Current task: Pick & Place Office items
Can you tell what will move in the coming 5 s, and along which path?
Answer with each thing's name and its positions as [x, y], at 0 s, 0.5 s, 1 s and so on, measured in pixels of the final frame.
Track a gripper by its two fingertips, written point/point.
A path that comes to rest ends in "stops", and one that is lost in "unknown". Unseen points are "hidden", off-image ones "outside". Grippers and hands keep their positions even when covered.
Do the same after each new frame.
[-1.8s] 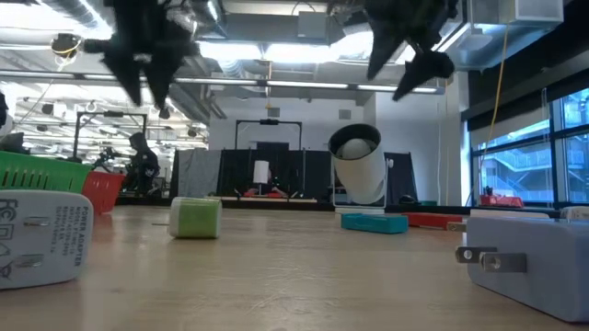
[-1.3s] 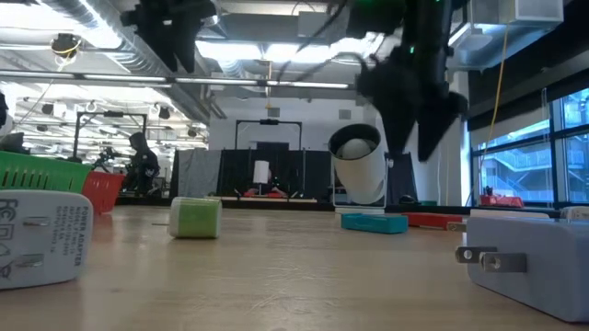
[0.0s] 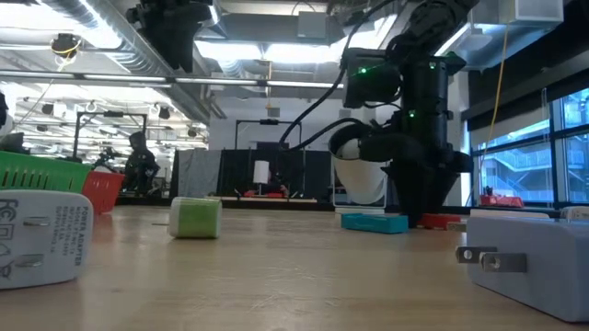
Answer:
flat red block: [434, 222] hidden hidden hidden hidden hidden hidden hidden hidden [172, 89] [146, 115]
robot's left gripper: [177, 69]/[188, 72] [178, 68]/[189, 71] [218, 56]/[226, 57] outside outside outside outside outside outside [236, 70]/[243, 64] [91, 144]/[96, 146]
robot's right gripper: [410, 224]/[423, 224] [346, 78]/[358, 90] outside outside outside outside outside outside outside outside/[361, 1] [367, 23]/[380, 54]

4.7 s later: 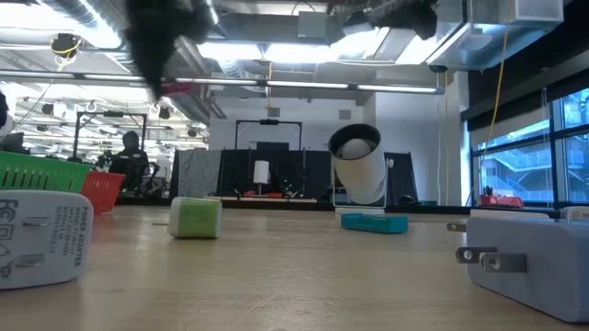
flat red block: [172, 89] [129, 133] [95, 167] hidden hidden hidden hidden hidden hidden hidden hidden
flat teal block: [375, 223] [375, 223] [375, 223] [375, 223] [375, 223] [375, 223] [377, 223] [351, 228] [328, 231] stops
robot's left gripper: [156, 101]/[158, 101] [60, 168]/[69, 172] [67, 175]/[78, 178] [83, 152]/[96, 150] [147, 97]/[160, 90] [156, 91]/[169, 84] [157, 91]/[168, 84] [159, 90]/[170, 86] [159, 90]/[171, 86] [164, 87]/[177, 79] [183, 59]/[198, 42]
robot's right gripper: outside/[371, 27] [369, 42]/[388, 71] [388, 115]/[426, 132] [452, 178]/[499, 173] [370, 166]/[399, 182] [347, 205]/[369, 210] [351, 232]/[369, 226] [357, 231]/[365, 230] [358, 212]/[362, 214] [361, 203]/[364, 210] [410, 172]/[374, 174]

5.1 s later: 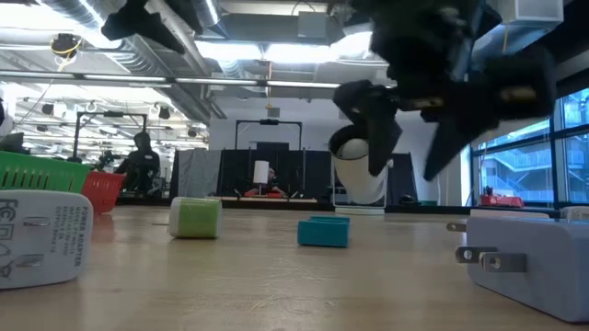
flat teal block: [324, 231] [324, 231] [327, 222] [335, 226] [339, 230] [338, 201] [310, 78] [305, 13] [304, 3] [313, 2] [322, 1]
robot's left gripper: [185, 54]/[201, 36] [199, 38]/[216, 14] [201, 56]/[221, 33] [200, 55]/[220, 31] [200, 55]/[220, 31] [201, 55]/[220, 31] [207, 54]/[226, 34] [222, 25]/[238, 16] [268, 26]/[277, 14] [284, 15]/[283, 8] outside
robot's right gripper: [424, 177]/[374, 172] [362, 178]/[314, 170] [341, 218]/[288, 210] [374, 239]/[320, 234] [365, 240]/[324, 236] [353, 221]/[339, 226] [301, 85]/[303, 92] outside/[295, 1] outside/[296, 11] outside/[310, 5] outside/[313, 4]

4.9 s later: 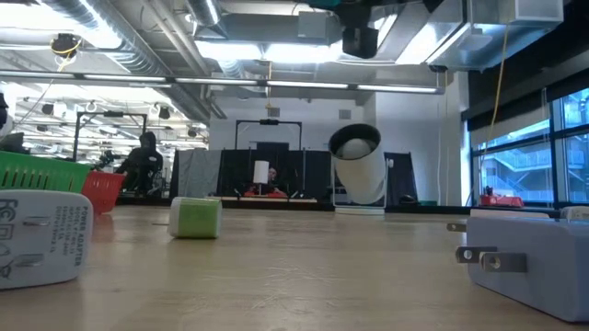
flat teal block: [322, 1] hidden hidden hidden hidden hidden [274, 17] [98, 112] [65, 154] hidden hidden
robot's left gripper: outside outside outside outside outside outside [280, 11]/[280, 5] [109, 110]/[111, 110] [76, 150]/[79, 152] [72, 150]/[81, 154] [135, 113]/[148, 111]
robot's right gripper: outside/[312, 4] outside outside/[314, 3] outside outside outside/[318, 10] outside/[333, 35] [334, 5]/[329, 43] [331, 12]/[327, 47] [338, 19]/[337, 57] [383, 38]/[387, 67]

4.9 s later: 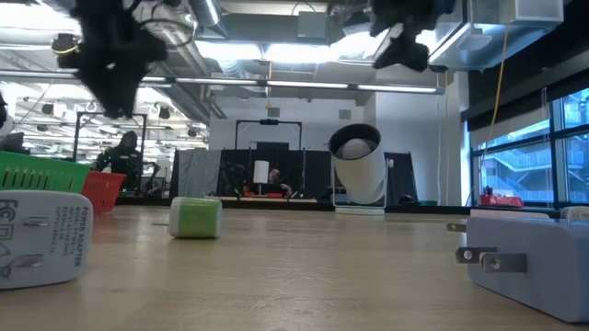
green and white charger: [195, 218] [195, 218] [189, 219] [182, 220] hidden hidden hidden hidden hidden [86, 9] hidden
robot's left gripper: [114, 119]/[127, 120] [230, 64]/[238, 35] [233, 120]/[223, 92] [217, 192]/[203, 198] [195, 229]/[178, 236] [248, 174]/[246, 170] outside outside outside [123, 4]/outside outside
robot's right gripper: [371, 37]/[375, 68] [412, 16]/[411, 50] [425, 2]/[418, 38] [426, 0]/[419, 37] [424, 1]/[418, 37] [415, 9]/[413, 40] [404, 21]/[404, 42] [404, 21]/[404, 42] [403, 20]/[404, 42] [406, 16]/[404, 40] [403, 13]/[402, 38]

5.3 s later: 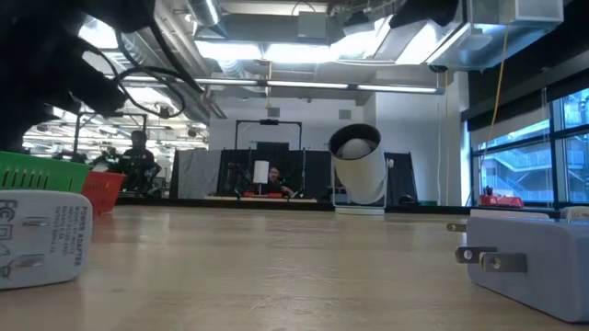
pale pink charger: [508, 226] [508, 226] [508, 226] [508, 226] [509, 223] [511, 215] [516, 225] [456, 159] [368, 28] hidden hidden
robot's left gripper: outside outside outside [75, 81]/[55, 72] [137, 28]/[136, 13] [136, 23]/[138, 9] [143, 24]/[142, 12] [163, 29]/[164, 21] [192, 26]/[202, 19] outside outside
robot's right gripper: outside/[391, 27] outside/[384, 18] outside/[383, 23] [404, 68]/[416, 97] [460, 141]/[466, 160] [491, 220]/[492, 220] [498, 253]/[499, 246] [430, 168]/[438, 177] outside/[350, 13] outside outside

